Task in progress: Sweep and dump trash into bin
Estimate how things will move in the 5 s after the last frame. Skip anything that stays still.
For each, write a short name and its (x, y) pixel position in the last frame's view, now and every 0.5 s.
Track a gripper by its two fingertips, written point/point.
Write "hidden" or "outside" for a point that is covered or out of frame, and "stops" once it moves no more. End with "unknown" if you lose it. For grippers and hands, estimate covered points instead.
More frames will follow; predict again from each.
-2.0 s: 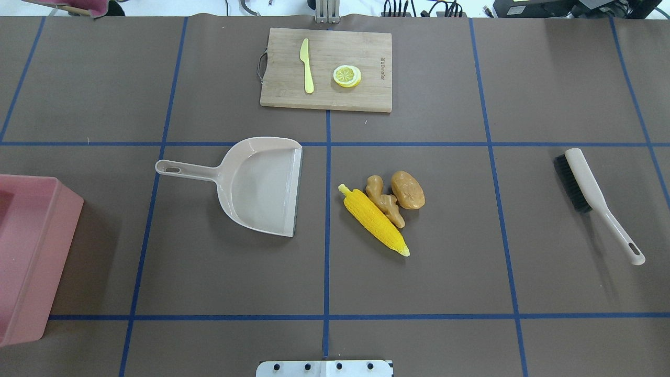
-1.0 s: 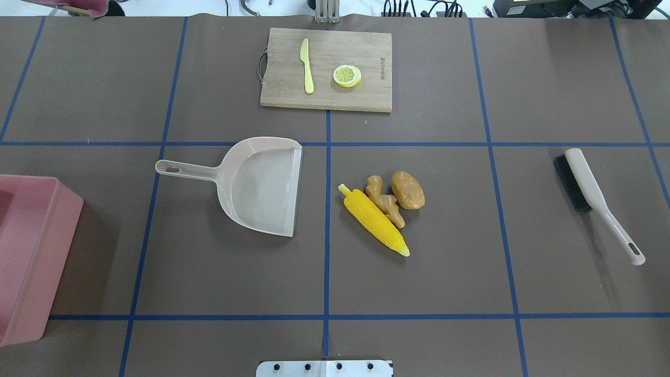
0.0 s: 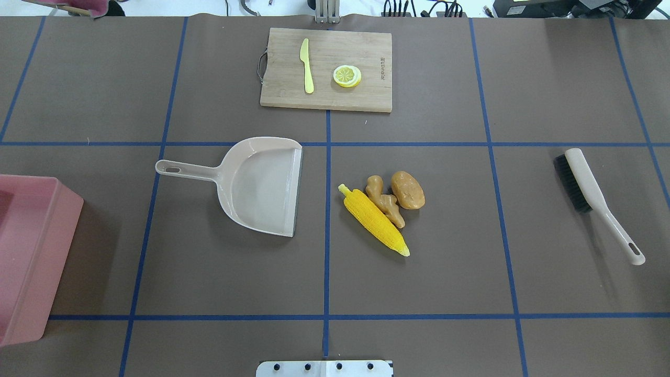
white hand brush with black bristles: (596, 202) (596, 202) (596, 202) (596, 202) (596, 202) (596, 202) (596, 202) (596, 200) (589, 194) (565, 185) (525, 176)
robot's left gripper: outside outside outside outside outside outside outside outside (35, 92)/(64, 126) (91, 108)/(111, 144) (158, 148)/(164, 188)
robot's right gripper: outside outside outside (652, 207)/outside (609, 226)/(646, 220) (598, 240)/(635, 233) (606, 243)/(621, 240) (606, 241)/(616, 239) (601, 235)/(611, 233) (576, 227)/(586, 226) (531, 218)/(540, 218)

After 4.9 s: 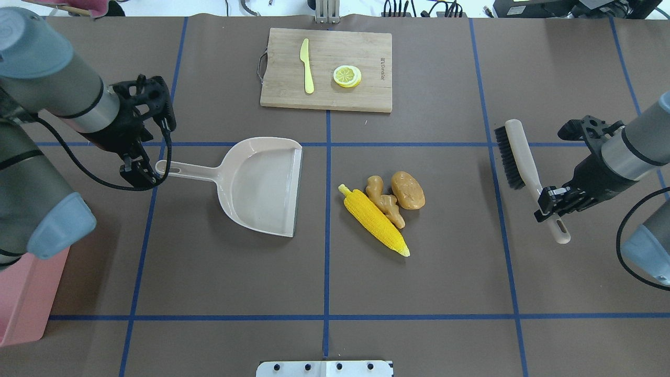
white hand brush with black bristles: (530, 178) (509, 170) (488, 163) (478, 161) (489, 177) (486, 190) (461, 209) (449, 234) (446, 236) (449, 239) (456, 243)
beige dustpan: (244, 185) (244, 185) (244, 185) (244, 185) (244, 185) (244, 185) (244, 185) (252, 181) (267, 180) (286, 189) (299, 199)
robot's left gripper: (149, 141)/(157, 181) (174, 158)/(173, 197) (185, 156)/(183, 193) (190, 155)/(188, 191) (189, 159)/(187, 195) (187, 163)/(186, 196) (189, 180)/(189, 184) (196, 177)/(195, 178) (221, 172)/(221, 173) (240, 183)/(240, 184) (245, 187)/(245, 188)
robot's right gripper: (538, 220)/(548, 219) (513, 216)/(524, 216) (488, 209)/(498, 210) (483, 207)/(493, 208) (496, 222)/(505, 223) (485, 238)/(492, 240) (463, 257)/(470, 258) (454, 277)/(461, 278) (449, 279)/(456, 281) (450, 282)/(456, 283) (463, 285)/(468, 287)

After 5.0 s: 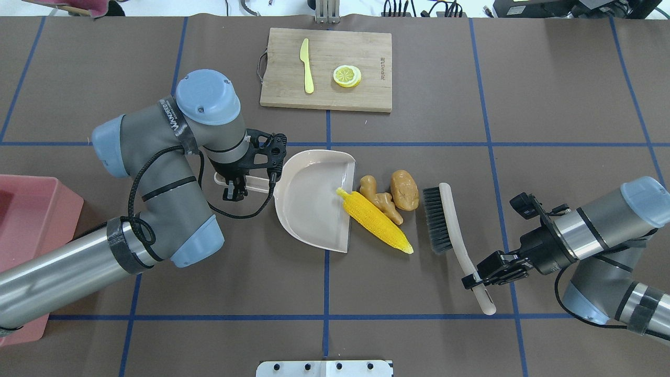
white hand brush with black bristles: (456, 243) (438, 237) (409, 241) (381, 243) (356, 239) (355, 230) (372, 219) (415, 200) (424, 180) (419, 180) (408, 189)
beige dustpan: (299, 199) (298, 199) (297, 199) (296, 199) (296, 199) (296, 199) (296, 199) (295, 199) (289, 199) (285, 197) (284, 196)
yellow corn cob: (375, 221) (372, 223) (363, 234) (351, 246) (343, 241) (342, 239) (345, 238) (345, 238) (342, 237) stops
ginger root: (380, 200) (374, 200) (351, 200) (335, 199) (327, 192) (325, 192) (327, 192) (326, 192) (321, 192) (316, 191) (313, 188)
brown potato: (404, 190) (396, 188) (372, 185) (360, 178) (357, 170) (356, 169) (356, 168) (356, 168) (354, 168) stops
robot's left gripper: (245, 187)/(245, 188) (244, 188)/(243, 189) (242, 188)/(242, 189) (241, 189)/(241, 190) (241, 189)/(241, 190) (241, 190)/(241, 190) (241, 190)/(241, 191) (240, 190)/(240, 191) (235, 192)/(234, 193) (229, 192)/(229, 192) (225, 189)/(225, 190)
robot's right gripper: (462, 285)/(467, 286) (442, 278)/(447, 280) (410, 282)/(416, 284) (373, 285)/(380, 288) (344, 280)/(351, 282) (349, 273)/(356, 276) (382, 255)/(389, 258) (426, 240)/(433, 244) (424, 219)/(431, 221) (424, 221)/(430, 223) (414, 227)/(421, 229)

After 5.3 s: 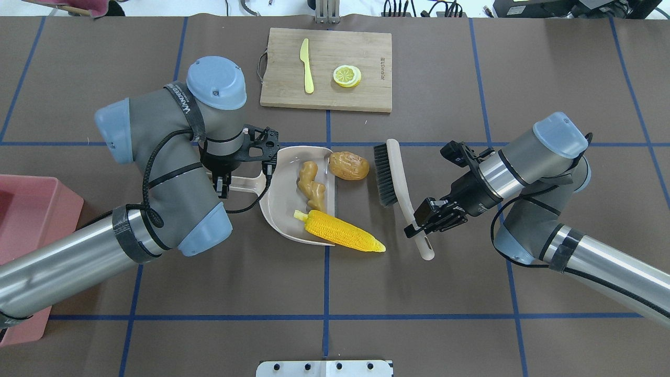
white hand brush with black bristles: (401, 195) (369, 200) (345, 203) (351, 191) (404, 185) (421, 196) (396, 229) (404, 260) (387, 258) (368, 254) (347, 250)
yellow corn cob: (340, 231) (340, 231) (339, 229) (340, 226) (342, 225) (344, 226) (346, 227) (350, 227) (347, 222) (342, 217) (337, 211)
ginger root: (311, 186) (306, 189) (298, 193) (298, 195) stops
brown potato: (349, 165) (324, 162) (304, 164) (298, 167) (302, 168) (304, 169) stops
robot's right gripper: (406, 235)/(412, 237) (381, 242)/(388, 244) (340, 247)/(348, 248) (347, 235)/(355, 237) (411, 217)/(419, 220) (418, 228)/(427, 234) (378, 257)/(386, 265) (383, 294)/(392, 303) (362, 335)/(373, 345) (344, 306)/(354, 314) (324, 284)/(335, 291)

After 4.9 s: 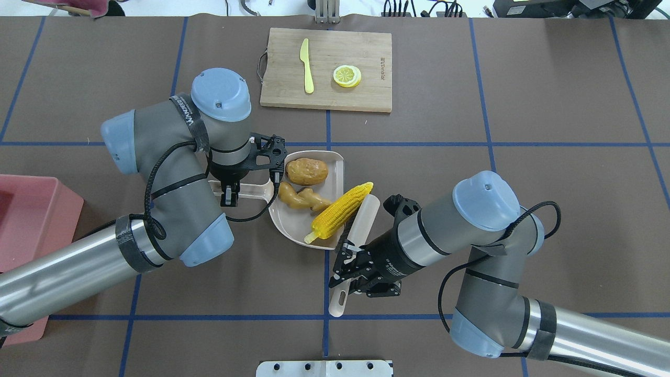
white hand brush with black bristles: (353, 251) (331, 249) (324, 253) (338, 244) (366, 226) (404, 173) (448, 100) (479, 85) (503, 70) (534, 73) (566, 79)
beige dustpan: (291, 199) (292, 197) (295, 193) (299, 189) (303, 184) (284, 157) (253, 118) (194, 89) (101, 90) (48, 99) (3, 110)
yellow corn cob: (339, 213) (326, 201) (321, 191) (325, 187) (331, 182) (312, 154) (280, 114) (221, 85) (132, 81) (73, 86) (21, 93)
ginger root: (304, 198) (296, 188) (294, 180) (298, 176) (303, 172) (284, 150) (253, 119) (193, 98) (103, 101) (50, 118) (4, 138)
brown potato: (307, 172) (308, 169) (311, 165) (313, 160) (316, 155) (290, 128) (247, 88) (182, 61) (85, 65) hidden hidden
robot's left gripper: (234, 197)/(234, 197) (236, 195)/(236, 195) (239, 192)/(239, 193) (245, 189)/(245, 189) (250, 185)/(250, 186) (249, 181)/(249, 181) (199, 154)/(199, 155) (114, 138)/(115, 139) (31, 154)/(31, 155) outside outside
robot's right gripper: (331, 286)/(341, 293) (307, 287)/(318, 293) (298, 292)/(309, 298) (318, 283)/(329, 289) (362, 250)/(372, 257) (404, 182)/(414, 190) (441, 130)/(450, 136) (479, 131)/(486, 134) (506, 119)/(513, 120) (533, 117)/(541, 116) (575, 127)/(585, 124)

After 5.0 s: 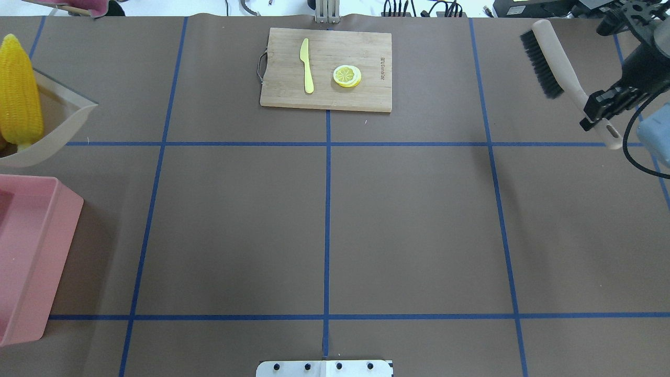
white hand brush with black bristles: (567, 80) (628, 143) (656, 185) (635, 198) (605, 205) (586, 204) (575, 204) (569, 207) stops
beige dustpan: (0, 111) (3, 134) (2, 164) hidden hidden hidden hidden hidden hidden hidden hidden
yellow corn cob: (18, 93) hidden hidden hidden hidden hidden hidden hidden hidden hidden (14, 285)
ginger root: (1, 139) hidden hidden hidden hidden hidden hidden hidden hidden hidden (1, 249)
robot's right gripper: (579, 129)/(589, 126) (644, 189)/(655, 186) outside (651, 240)/(662, 239) (609, 248)/(621, 248) (591, 246)/(602, 246) (583, 241)/(594, 241) (571, 237)/(600, 236) (570, 225)/(609, 224) (628, 185)/outside outside

